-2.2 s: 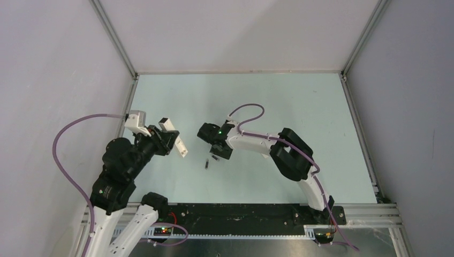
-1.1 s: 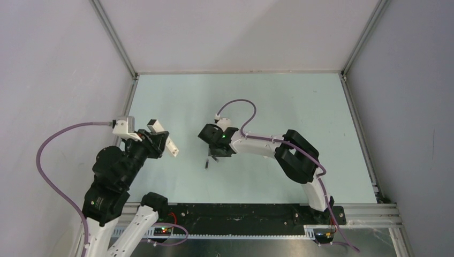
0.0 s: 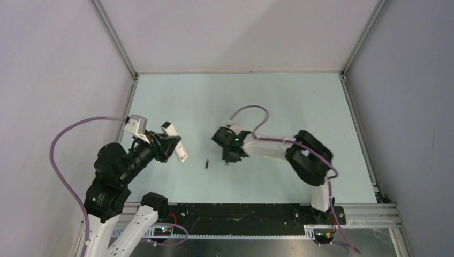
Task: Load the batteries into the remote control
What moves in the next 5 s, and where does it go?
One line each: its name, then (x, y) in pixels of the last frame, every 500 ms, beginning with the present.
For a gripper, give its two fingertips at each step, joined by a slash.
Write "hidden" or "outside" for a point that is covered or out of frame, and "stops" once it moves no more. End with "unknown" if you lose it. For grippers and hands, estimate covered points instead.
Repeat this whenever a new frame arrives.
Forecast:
white remote control: (175, 141) (192, 149) (199, 146) (202, 143) (202, 143) (201, 143) (200, 143) (201, 143) (209, 138) (228, 123) (239, 113)
small black battery: (227, 163) (248, 164) (255, 164) (253, 161) (253, 161) hidden hidden hidden (252, 137) (258, 124) (253, 121)
robot's left gripper: (176, 134)/(180, 135) (199, 143)/(201, 147) (203, 138)/(205, 142) (205, 135)/(207, 139) (206, 136)/(208, 139) (205, 136)/(207, 139) (204, 136)/(206, 139) (204, 136)/(206, 139) (211, 131)/(212, 132) (233, 118)/(233, 119) (248, 106)/(247, 106)
robot's right gripper: (228, 159)/(228, 159) (251, 162)/(251, 162) (256, 158)/(261, 167) (256, 151)/(264, 155) (249, 161)/(255, 153) (254, 164)/(255, 154) (251, 161)/(251, 156) (252, 160)/(252, 160) (252, 134)/(252, 134) (261, 123)/(261, 123) (253, 118)/(253, 118)

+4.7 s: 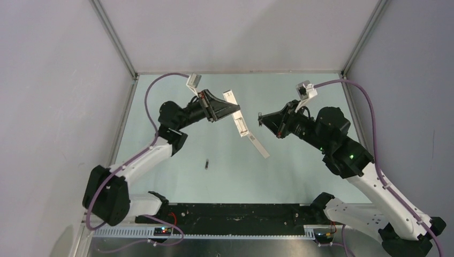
small black battery: (260, 119) (248, 122) (246, 124) stops
robot's right gripper: (260, 117)/(260, 117) (247, 121)/(247, 121) (246, 121)/(246, 121) (244, 124)/(244, 124) (246, 126)/(246, 126) (245, 126)/(248, 124) (248, 124)/(258, 119) (256, 115)/(276, 116) (246, 118)/(260, 130) (238, 118)/(250, 131) (239, 118)/(248, 130)

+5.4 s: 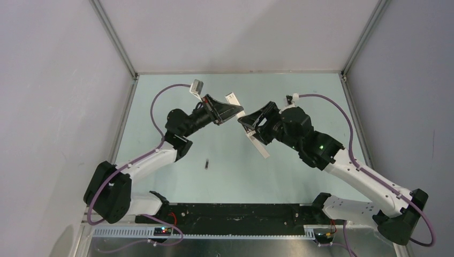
white remote control: (240, 114) (239, 114) (238, 114) (237, 115) (221, 116) (191, 118) (175, 133) (169, 136) (164, 139) (175, 138) (192, 137)
small black battery: (245, 126) (244, 125) hidden hidden hidden (197, 128) (182, 142) (176, 145) (170, 148) (181, 147) (196, 147)
robot's left gripper: (243, 108)/(243, 107) (242, 107)/(242, 106) (241, 106)/(240, 105) (240, 108)/(240, 106) (230, 105)/(230, 104) (192, 112)/(194, 110) (171, 128)/(174, 126) (160, 134)/(163, 131) (159, 135)/(163, 132) (167, 135)/(170, 133) (191, 131)/(194, 131)
robot's right gripper: (239, 120)/(247, 129) (240, 120)/(246, 127) (238, 120)/(244, 126) (235, 124)/(241, 129) (241, 123)/(251, 127) (227, 145)/(238, 145) (206, 163)/(217, 160) (206, 166)/(216, 163) (208, 162)/(212, 161) (220, 159)/(220, 159) (237, 132)/(237, 132)

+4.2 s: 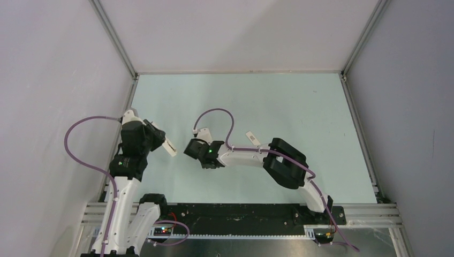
white remote control: (164, 139) (181, 138) (198, 136) (211, 135) (211, 135) (211, 134) (211, 134) (205, 131) (201, 132) (198, 134) (196, 135)
small black battery: (170, 148) (186, 147) (201, 147) (213, 146) (214, 145) (214, 145) (214, 145) (209, 142) (205, 143) (202, 145) (200, 146)
small black battery: hidden hidden hidden (239, 135) (253, 152) (266, 169) stops
robot's left gripper: (159, 135)/(163, 132) (177, 132)/(180, 131) (199, 131)/(201, 131) (215, 131)/(216, 130) (214, 129)/(215, 127) (214, 129)/(215, 128) (213, 129)/(215, 127) (207, 125)/(209, 124) (202, 126)/(204, 125) (198, 129)/(200, 128) (196, 130)/(198, 128)
robot's right gripper: (210, 161)/(210, 161) (229, 150)/(229, 150) (235, 129)/(235, 129) (244, 131)/(244, 131) (269, 162)/(269, 162) (269, 168)/(269, 168) (267, 166)/(271, 170) (265, 154)/(270, 155) (265, 161)/(268, 157) (265, 167)/(265, 162) (263, 169)/(263, 165)

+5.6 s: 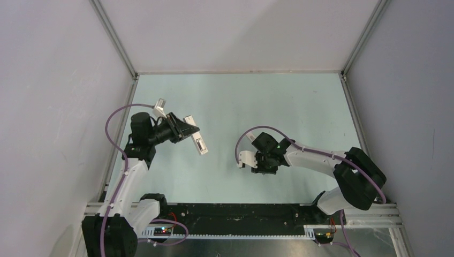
white remote control: (196, 135) (196, 135) (196, 135) (194, 134) (205, 143) (230, 148) (235, 148) (236, 149) (236, 152) stops
small black battery: (199, 146) (199, 146) (199, 146) (198, 144) (207, 153) (230, 158) (235, 158) (236, 159) (236, 162) stops
small black battery: hidden hidden hidden hidden (252, 161) (244, 164) (240, 165) stops
robot's left gripper: (197, 130)/(198, 128) (196, 130)/(198, 128) (196, 130)/(198, 128) (194, 129)/(196, 127) (209, 139)/(210, 138) (234, 143)/(235, 142) (239, 143)/(241, 141) (239, 146)/(240, 145) (240, 149)/(241, 148) stops
robot's right gripper: (266, 172)/(266, 167) (265, 172)/(265, 168) (264, 171)/(264, 169) (262, 169)/(262, 169) (251, 159)/(251, 159) (243, 163)/(243, 163) (240, 164)/(240, 164) (239, 164)/(239, 164) (239, 166)/(239, 166) (239, 164)/(239, 165) (237, 162)/(241, 164)

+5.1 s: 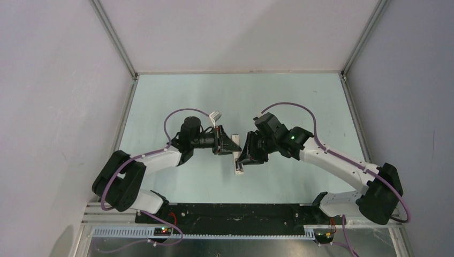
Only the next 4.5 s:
robot's right gripper: (239, 161)/(243, 163) (242, 161)/(246, 161) (245, 170)/(247, 168) (248, 170)/(249, 169) (243, 168)/(244, 167) stops

